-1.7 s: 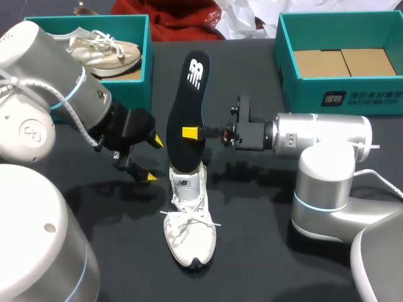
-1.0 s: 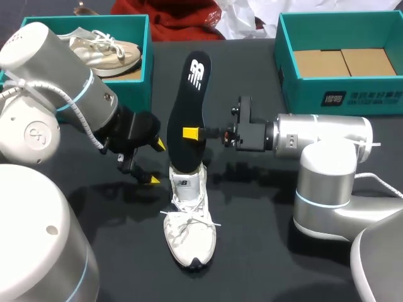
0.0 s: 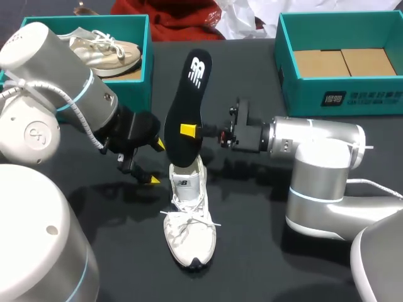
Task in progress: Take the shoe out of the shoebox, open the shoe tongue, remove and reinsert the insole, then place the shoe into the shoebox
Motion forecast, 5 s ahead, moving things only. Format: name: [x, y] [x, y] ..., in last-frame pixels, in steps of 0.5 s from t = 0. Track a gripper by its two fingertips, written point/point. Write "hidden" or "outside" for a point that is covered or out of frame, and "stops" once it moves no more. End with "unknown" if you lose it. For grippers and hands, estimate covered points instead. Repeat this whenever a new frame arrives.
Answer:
black insole: [187, 111] [187, 118] [186, 124] [186, 131] [186, 141] [183, 151] [181, 154] [186, 151] stops
robot's right gripper: [181, 129]/[181, 129] [184, 132]/[185, 132] [182, 140]/[182, 139] [181, 149]/[181, 148] [182, 160]/[182, 160] [179, 170]/[180, 170] [178, 172]/[178, 172] [179, 169]/[180, 168] [179, 166]/[180, 162] [177, 156]/[179, 153] [179, 150]/[180, 149]

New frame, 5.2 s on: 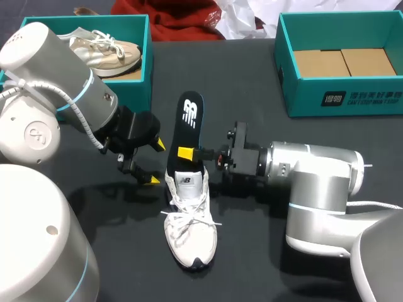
black insole: [187, 154] [186, 162] [187, 169] [186, 169] [186, 169] [186, 169] [187, 179] [187, 183] [186, 186] [186, 186] [187, 192]
robot's right gripper: [178, 153]/[178, 152] [176, 162]/[177, 162] [177, 171]/[178, 170] [176, 169]/[178, 167] [176, 159]/[177, 157] [178, 149]/[178, 149] [178, 161]/[178, 161] [177, 170]/[178, 169] [175, 161]/[177, 158] [177, 151]/[177, 151] [179, 164]/[179, 163]

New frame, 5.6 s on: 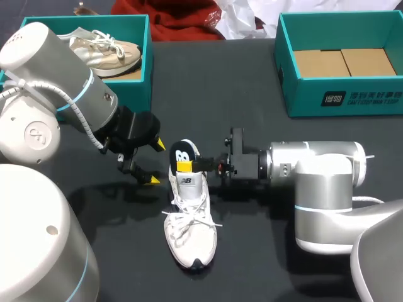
black insole: [188, 199] [188, 199] [189, 204] [189, 207] [188, 206] [189, 206] [190, 209] [189, 205] stops
robot's left gripper: [161, 153]/[156, 182] [161, 153]/[156, 182] [161, 153]/[156, 182] [161, 153]/[156, 182] [161, 153]/[156, 182] [161, 153]/[156, 182] [161, 153]/[156, 182] [161, 153]/[156, 182] [160, 149]/[155, 178] [145, 143]/[141, 172] [119, 130]/[115, 159]
robot's right gripper: [177, 166]/[178, 163] [175, 155]/[177, 153] [176, 158]/[177, 157] [179, 169]/[179, 168] [173, 162]/[176, 158] [174, 156]/[174, 156] [175, 167]/[176, 166] [173, 162]/[177, 157] [174, 154]/[179, 149] [183, 146]/[188, 142] [196, 132]/[202, 129]

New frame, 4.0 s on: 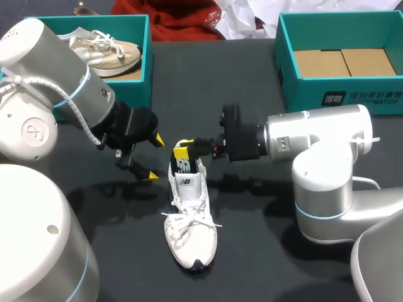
robot's left gripper: [160, 149]/[155, 178] [145, 143]/[141, 172] [119, 130]/[115, 159] [96, 122]/[91, 149] [82, 112]/[69, 139] [75, 103]/[60, 130] stops
robot's right gripper: [174, 154]/[179, 149] [183, 146]/[188, 142] [196, 132]/[202, 129] [209, 124]/[216, 124] [213, 125]/[214, 125] [192, 134]/[193, 134] [187, 138]/[187, 138] [178, 144]/[178, 144] [180, 153]/[181, 153] [185, 165]/[185, 165] [189, 170]/[189, 170]

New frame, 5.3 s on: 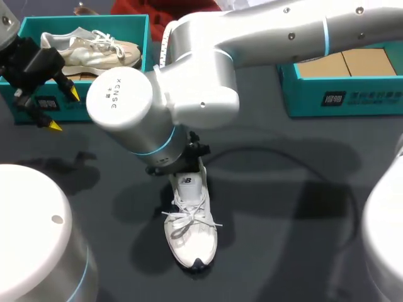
robot's right gripper: [190, 175]/[190, 175] [192, 166]/[193, 166] [187, 158]/[187, 158] [190, 164]/[190, 164] [188, 158]/[188, 158] [188, 171]/[188, 171] [193, 164]/[193, 164] [192, 175]/[192, 175] [189, 170]/[189, 170] [192, 178]/[192, 178] [186, 183]/[194, 182]

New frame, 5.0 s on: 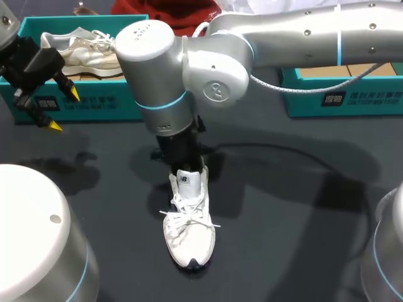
robot's right gripper: [186, 183]/[194, 182] [172, 184]/[201, 180] [171, 183]/[205, 178] [169, 181]/[204, 176] [169, 183]/[202, 173] [161, 181]/[194, 169] [165, 177]/[193, 167] [171, 175]/[192, 166] [167, 179]/[197, 164] [170, 180]/[201, 167] [172, 179]/[205, 167]

